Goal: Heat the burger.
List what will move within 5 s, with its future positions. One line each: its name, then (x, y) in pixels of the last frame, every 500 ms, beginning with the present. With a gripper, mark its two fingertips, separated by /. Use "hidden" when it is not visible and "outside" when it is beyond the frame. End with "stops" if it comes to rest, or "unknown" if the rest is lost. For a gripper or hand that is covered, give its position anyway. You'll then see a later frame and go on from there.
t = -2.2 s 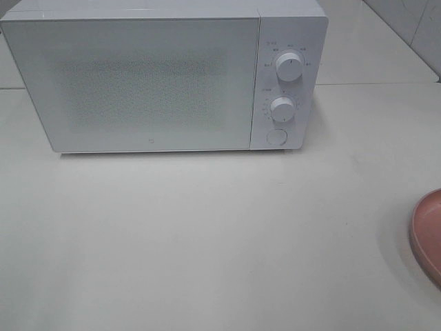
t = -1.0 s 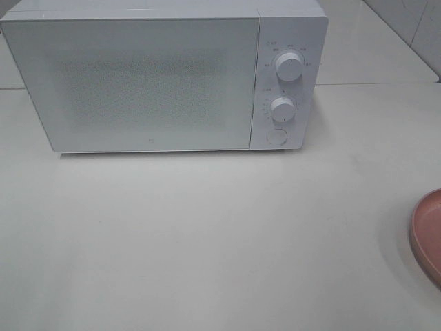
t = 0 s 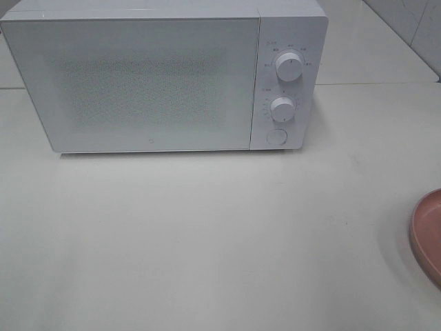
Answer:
black robot gripper: outside outside (427, 52)/(431, 48) (415, 65)/(419, 61) (394, 86)/(399, 82) (368, 109)/(373, 105) (326, 138)/(331, 135) (313, 158)/(319, 157) (327, 150)/(331, 150) (333, 153)/(336, 151) (334, 158)/(336, 154)

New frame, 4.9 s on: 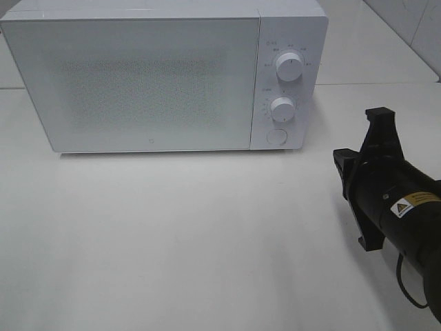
white microwave door: (141, 85) (141, 85) (141, 85) (141, 85) (141, 85) (141, 85) (141, 85) (141, 85) (124, 119) (88, 149) (62, 164)
black robot gripper: (338, 156)/(339, 152) (321, 166)/(322, 162) (301, 162)/(302, 158) (286, 152)/(287, 148) (276, 143)/(277, 139) (274, 138)/(276, 134) stops

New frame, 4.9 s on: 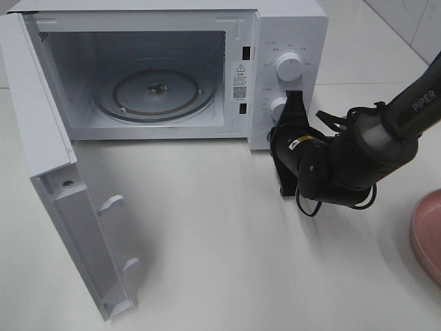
black robot gripper: (273, 136)/(274, 132) (279, 150)/(281, 146) (288, 175)/(293, 172) (298, 200)/(304, 198) (309, 223)/(320, 221) (329, 236)/(353, 229) (359, 230)/(387, 224) (390, 225)/(421, 220) (402, 224)/(440, 220) (388, 234)/(440, 230) (379, 245)/(439, 241)

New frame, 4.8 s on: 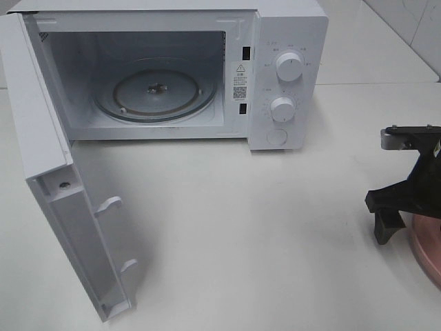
pink plate: (440, 240) (440, 240) (440, 239) (440, 237) (440, 236) (440, 236) (440, 235) (440, 231) (440, 226) hidden (440, 205)
black robot gripper: (381, 243)/(440, 239) (376, 248)/(437, 245) (388, 247)/(433, 243) (401, 246)/(430, 242) (413, 245)/(427, 240) (416, 247)/(428, 241) (420, 251)/(430, 243) (424, 254)/(433, 245) (426, 251)/(434, 242) (427, 248)/(434, 239) (418, 242)/(425, 233)

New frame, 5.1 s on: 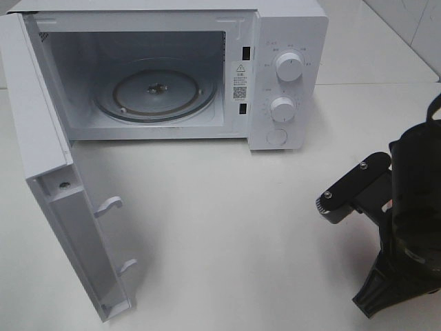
pink plate: (440, 205) (440, 194) (423, 181) (396, 170) (369, 159) (341, 163) (312, 167) (286, 169) (263, 168) (240, 166) (218, 170)
burger: hidden hidden hidden hidden (382, 134) (347, 136) (311, 138) (279, 138) (253, 135) (228, 132) (205, 135)
black robot gripper: (416, 240)/(422, 232) (407, 230)/(412, 222) (397, 220)/(402, 212) (382, 212)/(386, 203) (367, 204)/(370, 195) (350, 205)/(353, 196) (333, 206)/(336, 197) (316, 205)/(319, 196) (299, 202)/(302, 192) (282, 198)/(285, 188) (268, 197)/(271, 188)

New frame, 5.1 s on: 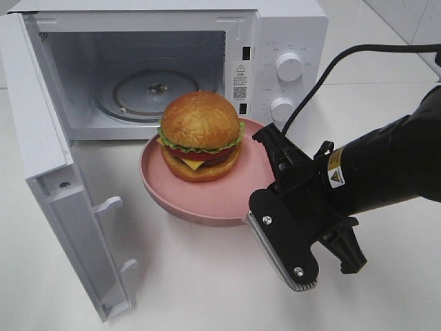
pink plate: (214, 170) (210, 167) (200, 154) (190, 142) (177, 131) (167, 123) (154, 116) (141, 108) (135, 96) (140, 86) (148, 83)
burger: (201, 136) (200, 132) (192, 121) (183, 110) (170, 100) (157, 94) (145, 87) (133, 79) (131, 70) (139, 61) (147, 58)
black robot gripper: (265, 197)/(269, 188) (264, 193)/(267, 183) (251, 179)/(255, 170) (238, 165)/(241, 156) (221, 153)/(224, 144) (207, 145)/(210, 136) (189, 137)/(192, 128) (172, 129)/(174, 121) (160, 117)/(163, 109) (158, 107)/(161, 99) (163, 103)/(166, 95)

